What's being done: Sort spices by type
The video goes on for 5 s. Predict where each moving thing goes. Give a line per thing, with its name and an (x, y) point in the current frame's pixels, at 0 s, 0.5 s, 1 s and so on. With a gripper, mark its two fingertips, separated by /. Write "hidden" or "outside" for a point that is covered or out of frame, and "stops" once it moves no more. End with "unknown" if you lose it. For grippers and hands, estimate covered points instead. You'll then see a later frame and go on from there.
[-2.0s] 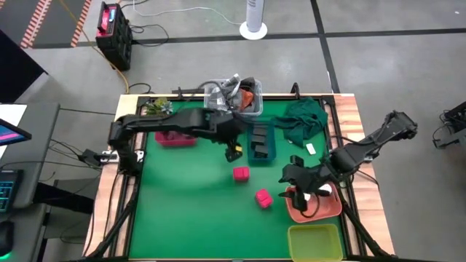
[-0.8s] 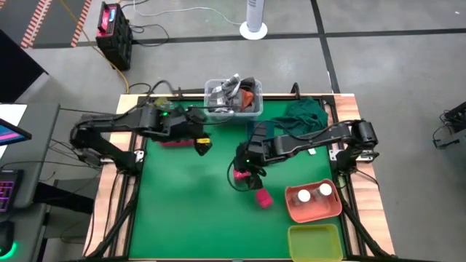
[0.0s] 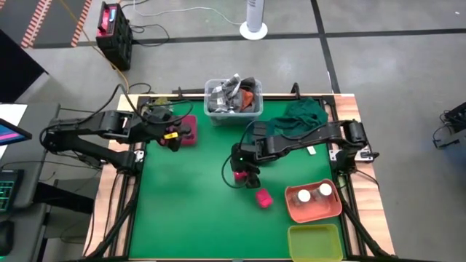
pink spice box: (241, 174) (243, 174) (251, 177) (275, 194) (307, 221) (327, 238) (325, 236) (324, 240) (325, 243) stops
robot's right gripper: (240, 180)/(237, 165) (242, 182)/(239, 170) (251, 177)/(249, 166) (276, 198)/(273, 184) (310, 238)/(310, 223) (326, 245)/(334, 235) (322, 241)/(331, 234) (320, 243)/(330, 235) (319, 249)/(332, 237) (324, 238)/(336, 221) (284, 194)/(293, 176)

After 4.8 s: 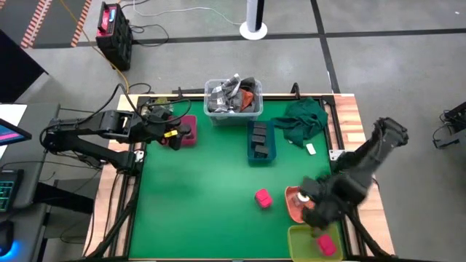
pink spice box: (264, 198) (264, 198) hidden hidden hidden hidden (285, 220) (314, 242) (317, 248) (306, 245) (304, 245)
robot's left gripper: (176, 126)/(186, 133) (176, 127)/(186, 132) (176, 126)/(186, 131) (176, 127)/(186, 132) (176, 127)/(186, 133) (176, 127)/(186, 133) (176, 126)/(186, 129) (177, 125)/(187, 125) stops
robot's right gripper: (305, 212)/(314, 194) (266, 190)/(275, 174) (256, 203)/(266, 189) (256, 205)/(268, 191) (257, 207)/(267, 193) (268, 210)/(268, 199) (291, 225)/(280, 215) (320, 243)/(307, 238) (317, 250)/(305, 248) (310, 248)/(298, 244) (314, 247)/(297, 239)

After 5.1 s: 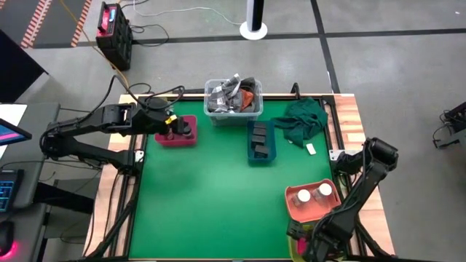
robot's left gripper: (178, 123)/(188, 124) (181, 117)/(191, 120) (193, 124)/(200, 131) (186, 126)/(190, 132) (184, 128)/(187, 133) (184, 130)/(186, 132) (186, 137)/(188, 139) (179, 145)/(183, 149) (172, 147)/(176, 151) stops
robot's right gripper: (316, 246)/(297, 237) (301, 237)/(287, 218) (278, 198)/(274, 178) (283, 144)/(286, 131) (289, 132)/(293, 124) (302, 131)/(305, 123) (297, 133)/(302, 127) (297, 138)/(303, 131) stops

